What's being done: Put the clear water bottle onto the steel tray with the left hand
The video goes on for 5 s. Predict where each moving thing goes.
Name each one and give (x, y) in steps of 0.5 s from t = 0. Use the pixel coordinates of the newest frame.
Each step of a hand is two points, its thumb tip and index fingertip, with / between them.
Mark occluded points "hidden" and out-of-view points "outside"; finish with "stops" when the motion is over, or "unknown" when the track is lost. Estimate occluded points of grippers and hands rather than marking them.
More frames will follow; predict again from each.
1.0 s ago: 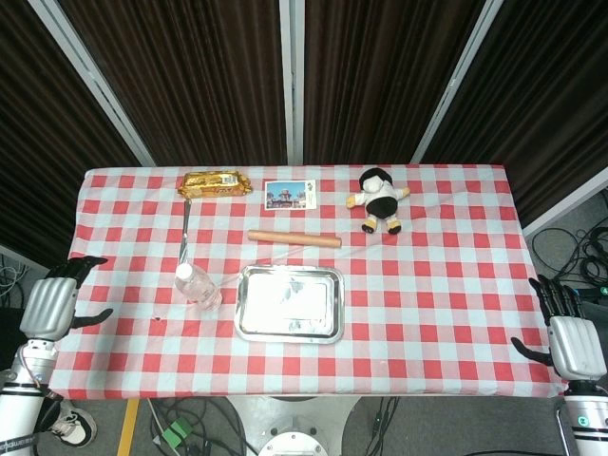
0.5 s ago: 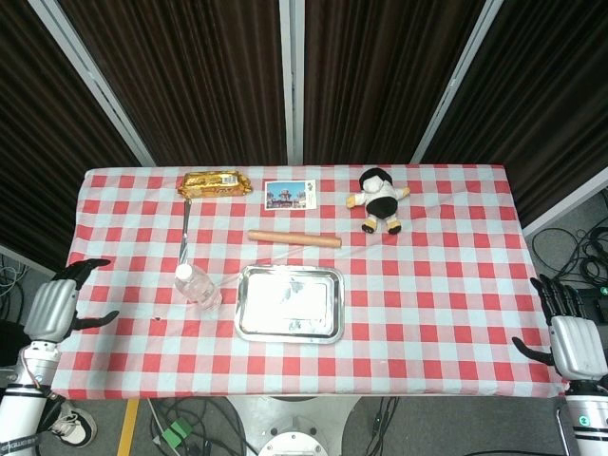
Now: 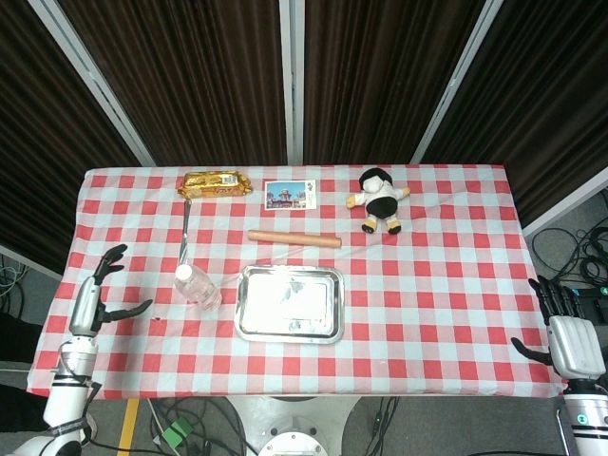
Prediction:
clear water bottle: (199, 287) (199, 287) (199, 287) (199, 291) (199, 294) (200, 268) (196, 244) (190, 237) (177, 225) (187, 233) (206, 251)
left hand: (151, 301)/(126, 246) (180, 309)/(159, 252) (214, 300)/(197, 244) (208, 311)/(202, 271) (209, 302)/(202, 276) (211, 275)/(204, 249) (210, 252)/(201, 225) (203, 244)/(194, 217) (190, 231)/(180, 203) (199, 240)/(190, 212) (218, 260)/(210, 230)

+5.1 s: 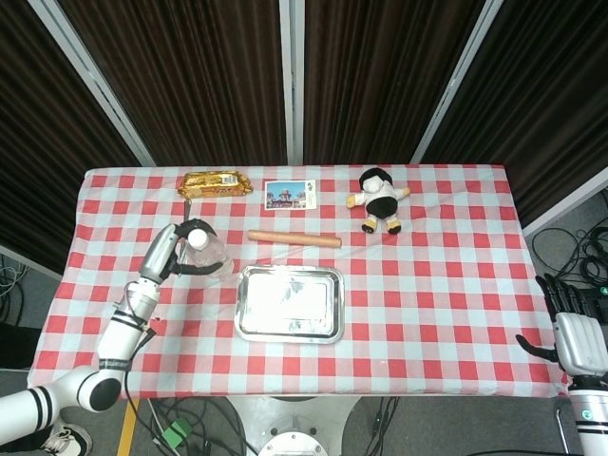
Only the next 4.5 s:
clear water bottle: (210, 255) (246, 266) (259, 282) (259, 288) (259, 290) stops
left hand: (221, 264)/(215, 234) (257, 275)/(250, 245) (270, 289)/(262, 261) (268, 295)/(263, 267) (266, 298)/(260, 264) (264, 285)/(254, 226) (243, 249)/(230, 185) (172, 238)/(165, 178) (92, 280)/(99, 226) (73, 306)/(77, 252)

